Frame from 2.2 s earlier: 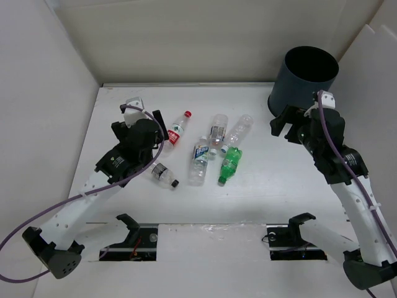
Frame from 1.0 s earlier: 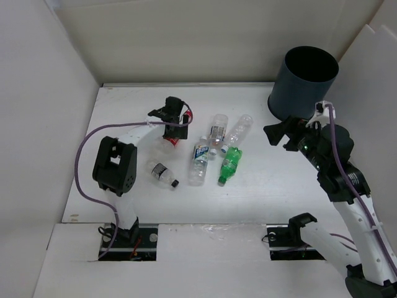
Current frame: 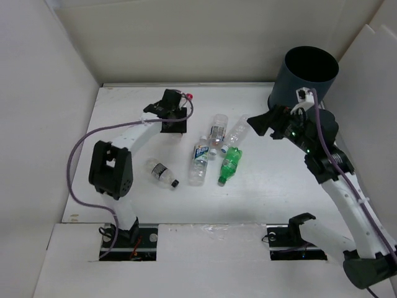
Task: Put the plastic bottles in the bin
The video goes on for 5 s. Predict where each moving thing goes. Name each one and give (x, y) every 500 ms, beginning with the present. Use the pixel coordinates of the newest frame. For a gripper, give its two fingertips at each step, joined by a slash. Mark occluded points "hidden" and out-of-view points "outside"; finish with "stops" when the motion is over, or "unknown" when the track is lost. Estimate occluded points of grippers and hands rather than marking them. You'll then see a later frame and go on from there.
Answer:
red-label bottle with red cap: (180, 116) (207, 87) (211, 89) (252, 64) (310, 36) (312, 61) (307, 70) (298, 89) hidden hidden hidden
blue-label water bottle: (199, 161) (199, 161) (199, 160) (199, 160) (199, 161) (199, 161) (199, 161) (200, 160) (199, 158) (198, 148) (197, 137)
robot's left gripper: (173, 131)/(183, 131) (196, 104)/(205, 107) (200, 109)/(208, 111) (189, 108)/(208, 111) (182, 111)/(202, 114) (181, 118)/(201, 119) (194, 137)/(214, 138) (196, 159)/(217, 161) (192, 171)/(213, 172) (197, 177)/(210, 177) (193, 156)/(208, 156)
robot's right gripper: (248, 119)/(264, 120) (219, 92)/(228, 94) (199, 86)/(203, 87) (243, 32)/(248, 36) (311, 25)/(319, 33) (319, 41)/(335, 56) (320, 32)/(339, 48) (290, 74)/(310, 85) (285, 78)/(306, 87) (277, 80)/(298, 88) (243, 92)/(260, 94)

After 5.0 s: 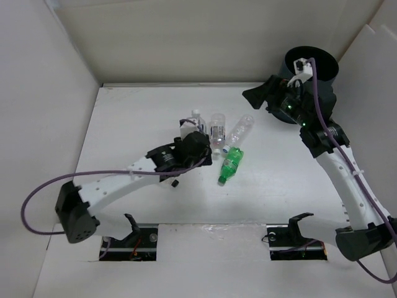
blue-label water bottle: (197, 137) (213, 109) (217, 90) (275, 73) (308, 62) (303, 61) stops
clear bottle with white and orange label: (218, 133) (218, 133) (218, 133) (218, 133) (217, 133) (216, 133) (213, 133) (210, 133) (206, 108) (209, 107) (244, 85)
robot's left gripper: (194, 156)/(208, 156) (209, 127)/(224, 132) (199, 124)/(224, 131) (197, 130)/(221, 136) (194, 125)/(218, 128) (210, 117)/(232, 119) (200, 123)/(219, 123) (208, 124)/(215, 124) (201, 94)/(212, 93) (207, 94)/(218, 94) (197, 90)/(219, 89)
robot's right gripper: (243, 92)/(260, 94) (197, 108)/(210, 106) (200, 90)/(209, 90) (297, 30)/(308, 39) (321, 43)/(336, 59) (299, 55)/(317, 71) (273, 99)/(292, 110) (255, 107)/(275, 113) (225, 124)/(240, 120) (196, 118)/(211, 113) (196, 111)/(206, 109)

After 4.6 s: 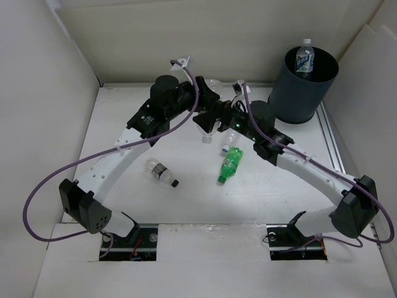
clear bottle with white and orange label: (210, 109) (255, 78) (300, 47) hidden (309, 73) stops
clear unlabelled bottle: (234, 131) (234, 131) (234, 131) (234, 131) (234, 131) (234, 131) (234, 131) (232, 130) (221, 106) (220, 101) (231, 89)
robot's left gripper: (208, 95)/(218, 96) (190, 85)/(213, 81) (178, 110)/(200, 108) (184, 126)/(205, 126) (190, 130)/(210, 130) (214, 115)/(233, 118) (229, 124)/(247, 128) (236, 120)/(240, 120) (221, 99)/(229, 99) (228, 77)/(236, 78) (225, 90)/(233, 91)
robot's right gripper: (194, 117)/(208, 113) (207, 96)/(216, 96) (290, 33)/(301, 42) (320, 39)/(330, 50) (325, 42)/(340, 58) (310, 64)/(330, 80) (285, 108)/(304, 118) (282, 118)/(301, 123) (252, 123)/(266, 123) (221, 117)/(229, 111) (199, 113)/(206, 109)

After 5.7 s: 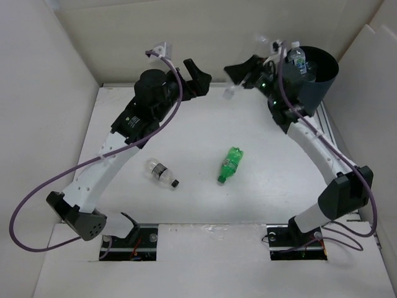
clear unlabelled bottle: (248, 66) (312, 44) hidden hidden hidden hidden (311, 72) (311, 72) (311, 72) hidden (310, 73)
small black-label bottle with black cap: (162, 173) (162, 173) (162, 173) (162, 173) (163, 173) (167, 167) (172, 152) (184, 127) (188, 123) (268, 60) (313, 43)
robot's left gripper: (186, 80)/(210, 76) (158, 132)/(182, 124) (147, 154)/(169, 143) (147, 165)/(166, 152) (148, 177)/(165, 163) (151, 171)/(157, 165) (164, 147)/(173, 141) (180, 116)/(190, 113) (176, 114)/(195, 109) (161, 91)/(183, 81) (177, 113)/(198, 110)
robot's right gripper: (226, 67)/(235, 68) (309, 34)/(319, 43) (314, 43)/(330, 57) (320, 39)/(335, 57) (267, 58)/(287, 69) (228, 89)/(249, 91) (205, 147)/(216, 139) (184, 143)/(191, 135) (172, 134)/(176, 130) (230, 77)/(239, 80) (317, 42)/(328, 52)

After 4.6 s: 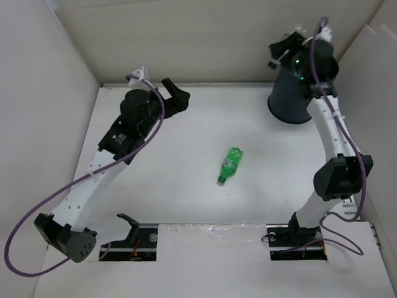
small black-label bottle with black cap: (287, 45) (313, 48) (313, 68) stops
green bottle: (230, 165) (230, 165) (230, 165) (230, 165) (230, 164) (229, 160) (231, 143) (240, 120) (250, 111) (293, 69) (331, 35)
robot's left gripper: (167, 101)/(188, 93) (180, 114)/(201, 112) (195, 119)/(214, 121) (221, 138)/(240, 141) (225, 152)/(245, 156) (227, 153)/(239, 155) (229, 123)/(242, 123) (239, 109)/(252, 109) (232, 98)/(256, 96) (189, 96)/(213, 86) (182, 125)/(206, 121)
robot's right gripper: (269, 47)/(280, 53) (318, 53)/(328, 64) (319, 48)/(334, 63) (298, 79)/(317, 93) (292, 91)/(311, 104) (281, 103)/(299, 114) (239, 140)/(251, 140) (223, 136)/(230, 134) (224, 128)/(231, 126) (272, 79)/(282, 82) (311, 37)/(319, 45)

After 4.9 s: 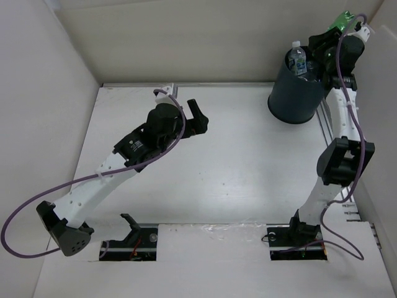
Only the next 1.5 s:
green bottle: (335, 30) (310, 62) (312, 72) (310, 71)
robot's left gripper: (183, 123)/(207, 119) (179, 132)/(203, 129) (173, 125)/(199, 122) (139, 117)/(167, 110)
robot's right gripper: (310, 38)/(318, 45) (306, 46)/(321, 59) (312, 49)/(329, 64) (297, 98)/(322, 108)

